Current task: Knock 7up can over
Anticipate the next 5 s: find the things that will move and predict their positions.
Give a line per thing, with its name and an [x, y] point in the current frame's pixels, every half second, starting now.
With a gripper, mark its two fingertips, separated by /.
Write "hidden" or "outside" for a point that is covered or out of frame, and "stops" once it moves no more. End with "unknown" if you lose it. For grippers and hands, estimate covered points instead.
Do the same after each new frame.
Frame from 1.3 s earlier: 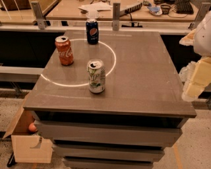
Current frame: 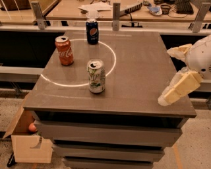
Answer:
white and green 7up can: [96, 76] [96, 76] [96, 76] [96, 76] [96, 76] [97, 76] [97, 75] [111, 64] [117, 56] [118, 49] [118, 55]
white gripper with yellow fingers: [161, 102]/[168, 51] [138, 100]/[150, 50] [132, 99]/[147, 51] [107, 96]/[128, 53] [94, 95]/[114, 56] [87, 93]/[106, 61] [86, 85]/[99, 65] [102, 73]/[112, 55] [110, 66]/[117, 48] [115, 63]/[118, 42] [118, 69]/[114, 49]

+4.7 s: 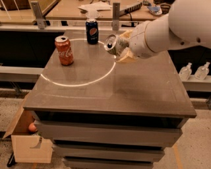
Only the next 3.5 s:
white and green 7up can: [119, 47] [118, 60] [118, 68] [119, 72] [119, 74] [118, 84] [118, 87] [118, 87]
white gripper with yellow fingers: [116, 61]/[118, 40] [119, 74]/[115, 54] [121, 81]/[115, 62] [122, 84]/[115, 64] [124, 86]/[114, 61] [127, 92]/[112, 53] [133, 89]/[132, 46] [138, 85]/[153, 42]

